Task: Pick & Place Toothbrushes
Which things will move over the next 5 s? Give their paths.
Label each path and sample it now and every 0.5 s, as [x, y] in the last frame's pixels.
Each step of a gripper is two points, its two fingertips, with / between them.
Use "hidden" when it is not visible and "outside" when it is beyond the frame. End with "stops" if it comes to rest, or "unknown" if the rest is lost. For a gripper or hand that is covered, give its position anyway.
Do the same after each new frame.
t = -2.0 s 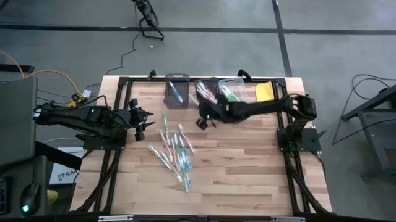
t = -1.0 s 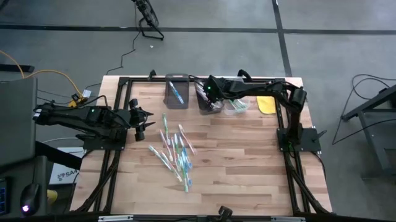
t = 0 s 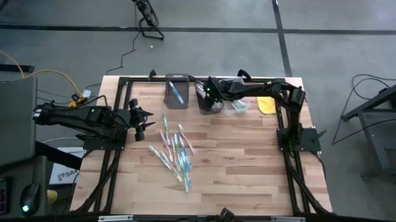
pink toothbrush: [187, 139] [187, 139] [187, 139] [187, 139] [188, 139] [187, 139] [189, 137] [198, 124] [204, 107] [209, 94] [209, 94]
robot's right gripper: [206, 99]/[211, 95] [206, 98]/[212, 92] [200, 116]/[206, 109] [189, 138]/[194, 131] [187, 143]/[192, 135] [188, 145]/[192, 139] [191, 142]/[191, 142] [204, 123]/[205, 123] [212, 96]/[213, 96] [208, 98]/[209, 97] [206, 99]/[210, 95]

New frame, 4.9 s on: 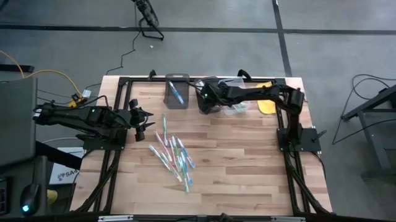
blue toothbrush: [186, 153] [186, 153] [186, 153] [186, 153] [187, 146] [188, 139] [188, 134] [184, 137] [181, 138] [182, 136] [175, 102]
robot's left gripper: [153, 115]/[155, 122] [153, 115]/[155, 122] [153, 115]/[155, 122] [154, 116]/[155, 124] [154, 118]/[155, 125] [155, 117]/[156, 125] [170, 126]/[170, 133] [177, 128]/[175, 135] [176, 128]/[175, 132] [174, 129]/[173, 130] [168, 102]/[168, 103]
robot's right gripper: [207, 99]/[209, 96] [207, 105]/[213, 98] [193, 138]/[198, 129] [186, 155]/[191, 146] [187, 158]/[189, 153] [193, 148]/[193, 148] [193, 139]/[193, 139] [188, 141]/[188, 141] [186, 142]/[186, 142] [189, 140]/[189, 139] [208, 125]/[214, 117]

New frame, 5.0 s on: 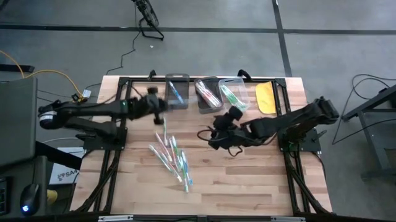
blue toothbrush: [175, 102] [176, 95] [177, 87] [176, 87] [177, 92] stops
green toothbrush: [177, 152] [177, 152] [177, 152] [177, 152] [177, 152] [177, 152] [177, 152] [177, 152] [177, 152] [188, 148] [202, 144]
pink toothbrush: [174, 155] [174, 155] [174, 155] [174, 155] [174, 155] [174, 155] [174, 155] [174, 155] [174, 155] [181, 151] [188, 146]
robot's left gripper: [168, 102]/[168, 103] [168, 94]/[168, 94] [171, 96]/[171, 97] [170, 97]/[171, 98] [167, 94]/[173, 98] [162, 93]/[167, 99] [160, 121]/[159, 129] [163, 120]/[160, 125] [167, 120]/[161, 125] [164, 124]/[161, 126] [157, 123]/[157, 123]
robot's right gripper: [208, 125]/[214, 117] [216, 116]/[223, 108] [217, 115]/[224, 108] [216, 115]/[223, 108] [212, 122]/[219, 115] [194, 146]/[199, 139] [218, 133]/[225, 125] [227, 134]/[234, 127] [228, 134]/[235, 127] [227, 135]/[234, 127] [223, 136]/[231, 129]

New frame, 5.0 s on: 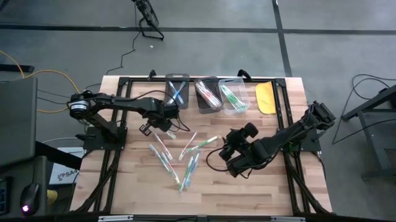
green toothbrush: [164, 128] [186, 125] [191, 125] [193, 125] [200, 120] [218, 105] [233, 88] [229, 92] [230, 94] stops
robot's left gripper: [157, 123]/[157, 123] [180, 122]/[180, 122] [189, 124]/[189, 124] [189, 124]/[189, 124] [189, 122]/[188, 124] [181, 106]/[180, 113] [178, 107]/[178, 114] [176, 109]/[176, 116] [175, 109]/[176, 117] [173, 111]/[173, 118] [163, 119]/[162, 126]
robot's right gripper: [223, 136]/[231, 129] [213, 140]/[220, 133] [198, 136]/[204, 127] [191, 132]/[195, 123] [194, 125]/[195, 124] [214, 104]/[215, 104] [227, 88]/[227, 88] [231, 92]/[231, 91] [232, 95]/[233, 94] [231, 96]/[235, 92] [231, 95]/[236, 88]

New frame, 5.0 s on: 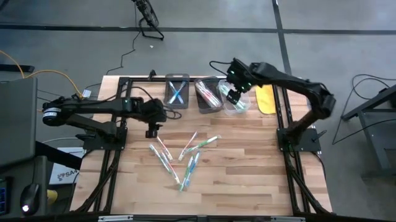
pink toothbrush: [163, 146] [163, 146] [163, 146] [163, 146] [167, 143] [174, 135] [178, 132] [180, 132] [182, 134] [195, 119] [204, 98]
robot's left gripper: [163, 119]/[162, 126] [160, 131]/[157, 137] [160, 131]/[156, 140] [158, 135]/[154, 140] [157, 136]/[156, 137] [164, 130]/[164, 130] [176, 129]/[176, 129] [178, 132]/[178, 133] [179, 131]/[178, 134] [176, 120]/[175, 124] [170, 117]/[169, 122]
robot's right gripper: [231, 95]/[236, 88] [226, 118]/[230, 109] [223, 134]/[226, 124] [222, 140]/[225, 130] [217, 147]/[220, 137] [205, 154]/[209, 144] [192, 152]/[197, 142] [183, 141]/[186, 130] [179, 137]/[180, 132] [185, 125]/[186, 124] [203, 94]/[204, 94]

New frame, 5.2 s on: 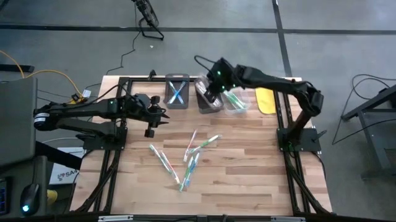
green toothbrush: [205, 144] [205, 144] [205, 144] [205, 144] [205, 144] [205, 144] [204, 144] [203, 145] [211, 131] [224, 108] [231, 95]
pink toothbrush: [190, 146] [190, 146] [190, 146] [190, 146] [190, 146] [190, 146] [190, 146] [190, 146] [188, 143] [186, 139] [185, 136]
robot's left gripper: [169, 118]/[168, 122] [169, 118]/[168, 122] [168, 119]/[167, 123] [167, 119]/[167, 123] [166, 120]/[166, 124] [161, 123]/[160, 127] stops
robot's right gripper: [206, 90]/[206, 89] [206, 90]/[206, 90] [206, 93]/[207, 92] [205, 91]/[207, 89] [206, 90]/[211, 85] [208, 128]/[208, 120] [210, 142]/[209, 134] [210, 144]/[210, 137] [211, 141]/[211, 140] [229, 111]/[229, 111] [233, 98]/[234, 98]

